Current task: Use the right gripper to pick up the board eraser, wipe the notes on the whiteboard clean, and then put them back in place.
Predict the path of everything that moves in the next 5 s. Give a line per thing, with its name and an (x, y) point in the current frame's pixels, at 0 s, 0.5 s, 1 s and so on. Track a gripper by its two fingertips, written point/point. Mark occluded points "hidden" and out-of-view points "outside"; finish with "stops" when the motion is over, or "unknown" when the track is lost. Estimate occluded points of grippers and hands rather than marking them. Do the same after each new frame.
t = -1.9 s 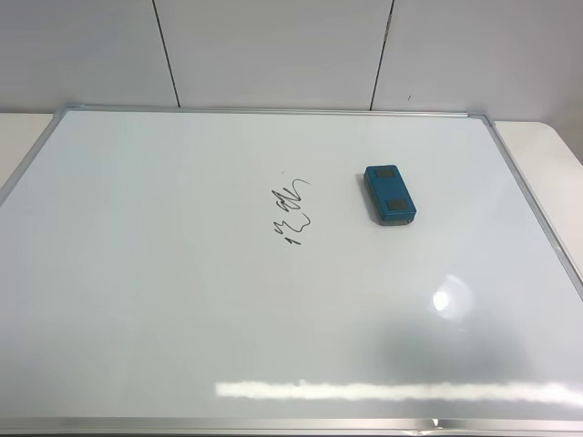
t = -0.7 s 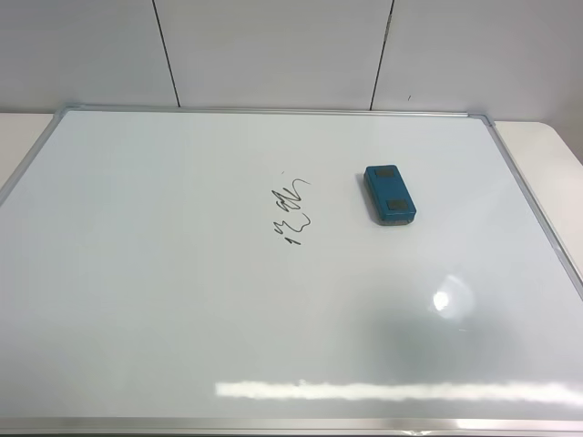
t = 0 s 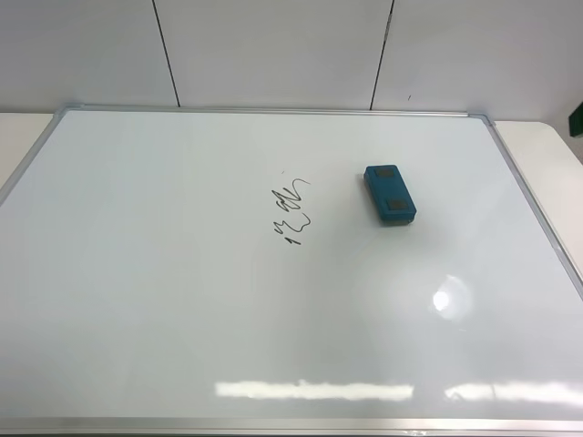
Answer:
black robot gripper: (572, 136)/(581, 146) (464, 142)/(549, 151) (391, 134)/(465, 140) (374, 157)/(443, 160) (356, 181)/(422, 181) (352, 195)/(417, 191) (357, 194)/(421, 189) (361, 196)/(417, 191) (365, 198)/(410, 194) (368, 200)/(404, 197) (364, 192)/(401, 190)

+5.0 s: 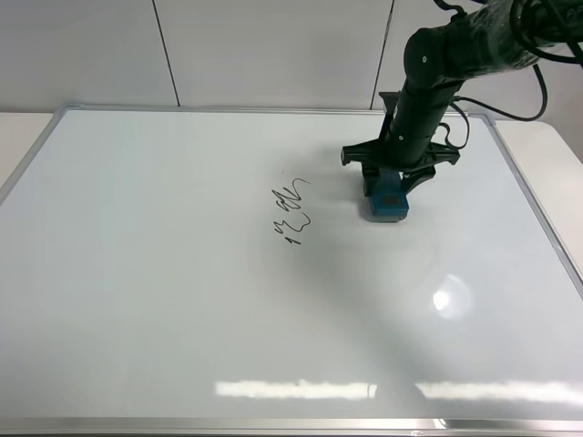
blue board eraser: (386, 190) (352, 158) (288, 183) (261, 227) (258, 233) (269, 224) (306, 206) (323, 194) (293, 200) (267, 202) (273, 195)
black robot gripper: (366, 196)/(403, 194) (333, 160)/(371, 156) (272, 190)/(306, 174) (248, 238)/(279, 218) (247, 246)/(277, 224) (257, 236)/(287, 216) (292, 215)/(323, 200) (308, 202)/(340, 190) (278, 209)/(311, 196) (252, 212)/(285, 199) (258, 205)/(291, 193)

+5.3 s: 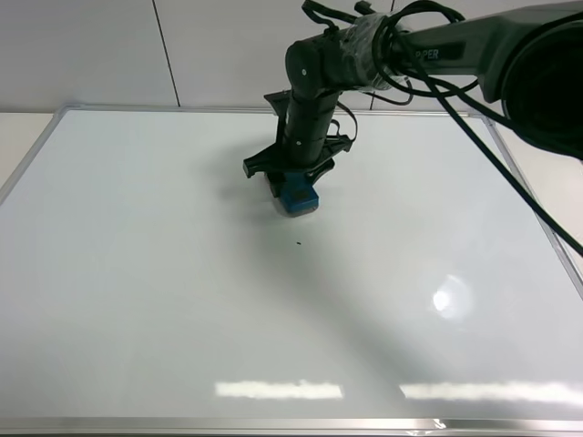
blue board eraser: (291, 188) (326, 178) (290, 195) (251, 221) (253, 235) (294, 243) (357, 240) (402, 221) (444, 191) (485, 208) (507, 223)
black robot gripper: (275, 197)/(309, 186) (309, 185)/(344, 177) (277, 206)/(307, 190) (240, 235)/(268, 214) (242, 250)/(271, 227) (280, 256)/(313, 236) (340, 255)/(378, 241) (383, 233)/(423, 222) (420, 199)/(464, 193) (460, 218)/(505, 212) (482, 234)/(528, 228)

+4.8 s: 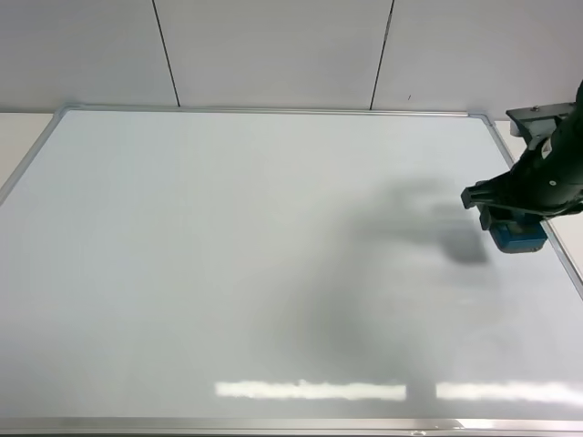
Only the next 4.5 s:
blue board eraser: (509, 218) (504, 229) (498, 240) (496, 243) stops
black robot gripper: (484, 229)/(530, 223) (479, 241)/(524, 234) (474, 252)/(519, 246) (466, 252)/(524, 244) (457, 247)/(534, 239) (454, 233)/(539, 225) outside outside outside outside

